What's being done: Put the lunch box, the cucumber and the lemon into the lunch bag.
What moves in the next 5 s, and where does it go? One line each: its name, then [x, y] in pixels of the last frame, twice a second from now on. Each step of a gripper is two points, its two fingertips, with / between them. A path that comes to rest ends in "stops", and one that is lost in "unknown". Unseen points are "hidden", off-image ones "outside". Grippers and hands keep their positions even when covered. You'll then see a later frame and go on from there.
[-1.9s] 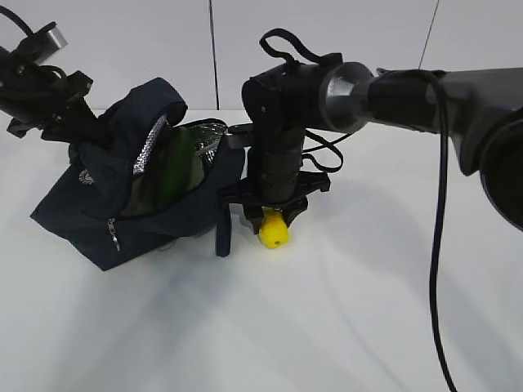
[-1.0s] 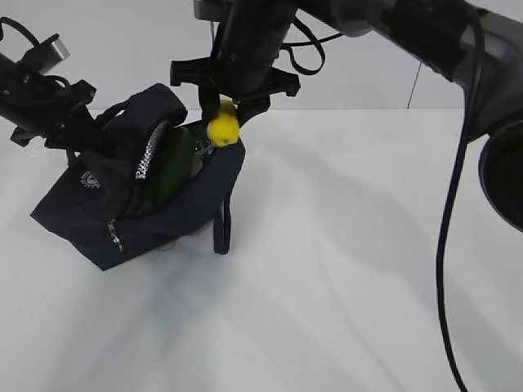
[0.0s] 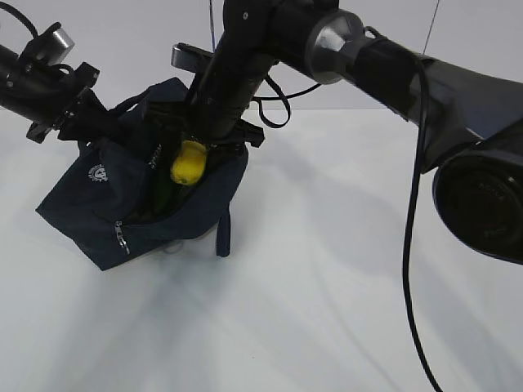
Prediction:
robot's left gripper: [126, 140]/[126, 139] [123, 139]/[123, 139] [130, 134]/[130, 134] [125, 130]/[125, 130] [127, 125]/[127, 125] [129, 123]/[129, 122] [129, 123]/[129, 123] [129, 123]/[129, 123] [130, 120]/[130, 120] [130, 120]/[130, 120] [132, 115]/[132, 115]
robot's right gripper: [166, 161]/[204, 167] [164, 121]/[203, 126] [171, 116]/[210, 118] [174, 86]/[213, 84] [248, 99]/[287, 87] [295, 131]/[331, 115] [306, 197]/[342, 188] [274, 197]/[309, 201] [278, 182]/[313, 185] [260, 150]/[292, 162] [251, 177]/[279, 192]

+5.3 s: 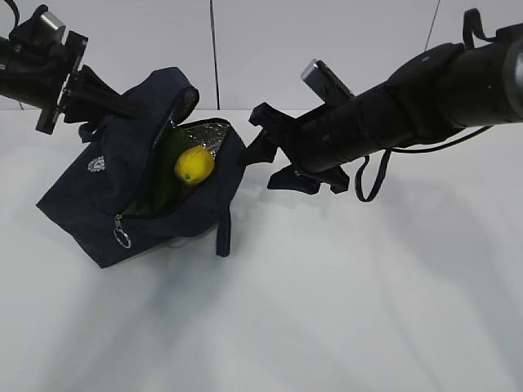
yellow lemon: [195, 164] [195, 164] [195, 165] [197, 180] [191, 171] [226, 161] [264, 156] [272, 154] hidden hidden hidden
navy lunch bag: [143, 176] [143, 176] [143, 175] [141, 173] [147, 170] [204, 181] [251, 181] [264, 179] [268, 185] stops
green cucumber: [168, 171] [168, 171] [168, 171] [167, 169] [158, 165] hidden hidden hidden hidden hidden hidden
robot's left gripper: [132, 115]/[132, 115] [132, 114]/[132, 114] [133, 114]/[133, 114] [135, 108]/[135, 108] [135, 97]/[135, 97] [186, 108]/[186, 108] [237, 113]/[237, 113] [248, 117]/[248, 117] [237, 128]/[247, 110] [199, 101]/[207, 79] [161, 102]/[170, 82]
robot's right gripper: [242, 164]/[268, 183] [229, 168]/[251, 189] [227, 177]/[237, 188] [226, 195]/[227, 196] [222, 174]/[222, 174] [246, 151]/[246, 152] [300, 139]/[300, 139] [296, 123]/[299, 122] [279, 113]/[305, 110] [270, 95]/[295, 91] [300, 92]/[324, 83]

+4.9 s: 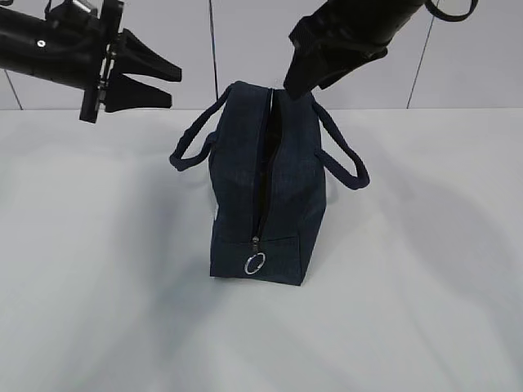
robot's left gripper: [172, 100]/[179, 78] [100, 109]/[115, 98] [53, 78]/[70, 69] stops
robot's right gripper: [294, 92]/[317, 84] [335, 92]/[361, 83] [376, 101]/[407, 90] [427, 174]/[454, 162] [406, 234]/[429, 223] [320, 279]/[338, 264] [298, 326]/[314, 312] [284, 295]/[300, 282] [282, 285]/[301, 271] [265, 290]/[287, 277] [255, 288]/[276, 275]

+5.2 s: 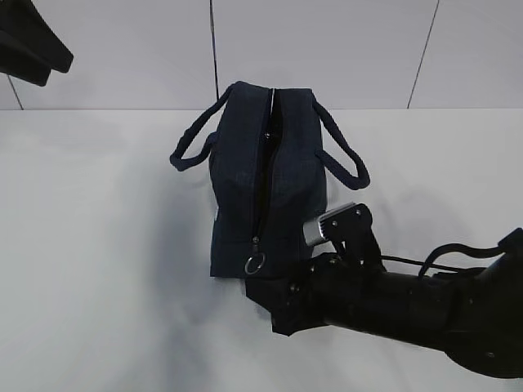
robot's right gripper: [251, 287]/[272, 275] [246, 284]/[267, 272] [236, 271]/[256, 254] [234, 272]/[254, 255] [233, 255]/[253, 240] [236, 252]/[251, 242] [237, 260]/[251, 250] [239, 259]/[250, 251] [243, 257]/[250, 253] [249, 257]/[249, 257] [246, 248]/[246, 248]

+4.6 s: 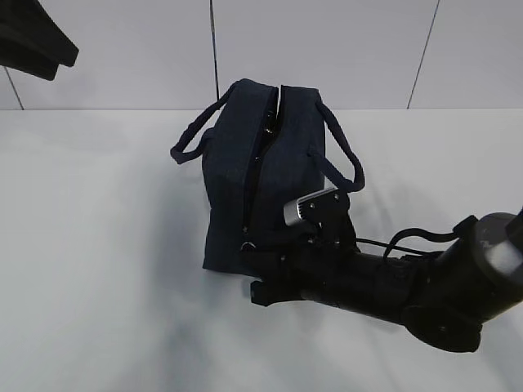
navy lunch bag: [263, 180] [263, 178] [259, 184] [253, 197] [253, 198] [256, 194] [252, 189] [250, 186] stops
robot's left gripper: [58, 72]/[73, 61] [65, 75]/[81, 65] [83, 103]/[101, 99] [81, 103]/[100, 100] [79, 104]/[97, 101] [79, 104]/[97, 101] [81, 170]/[98, 168] [136, 185]/[150, 189] [181, 193]/[199, 201] [199, 187]/[217, 195] [210, 194]/[210, 195]
robot's right gripper: [248, 258]/[248, 258] [246, 245]/[246, 245] [247, 244]/[247, 244] [263, 263]/[263, 263] [258, 271]/[258, 271] [248, 211]/[248, 211] [242, 143]/[242, 143] [249, 131]/[249, 131] [250, 128]/[250, 128] [253, 119]/[253, 119] [256, 114]/[256, 114]

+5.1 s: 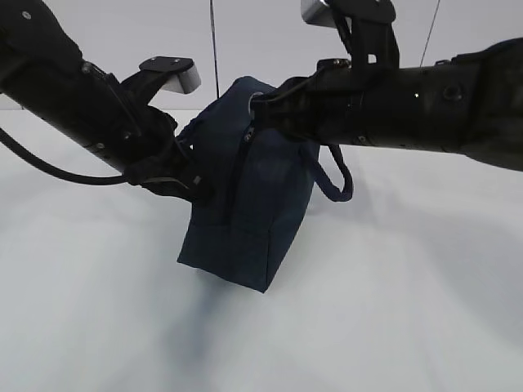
navy lunch bag: [248, 184] [247, 185] [244, 188] [245, 189] [245, 191] [242, 192] [235, 191] [230, 193] [227, 195] [223, 197] [210, 190]
robot's left gripper: [209, 196]/[209, 197] [205, 202]/[206, 202] [201, 204]/[202, 204] [201, 206]/[201, 206] [200, 211]/[200, 211] [198, 217]/[199, 217] [166, 141]/[182, 146] [182, 117]/[198, 121] [200, 114]/[216, 117] [213, 137]/[216, 137] [206, 129]/[206, 129]
robot's right gripper: [260, 108]/[260, 108] [262, 86]/[262, 86] [281, 68]/[281, 68] [288, 85]/[288, 85] [296, 65]/[296, 65] [289, 67]/[289, 67] [273, 61]/[273, 61] [265, 61]/[265, 61] [262, 61]/[262, 61] [262, 62]/[262, 62] [268, 82]/[268, 82]

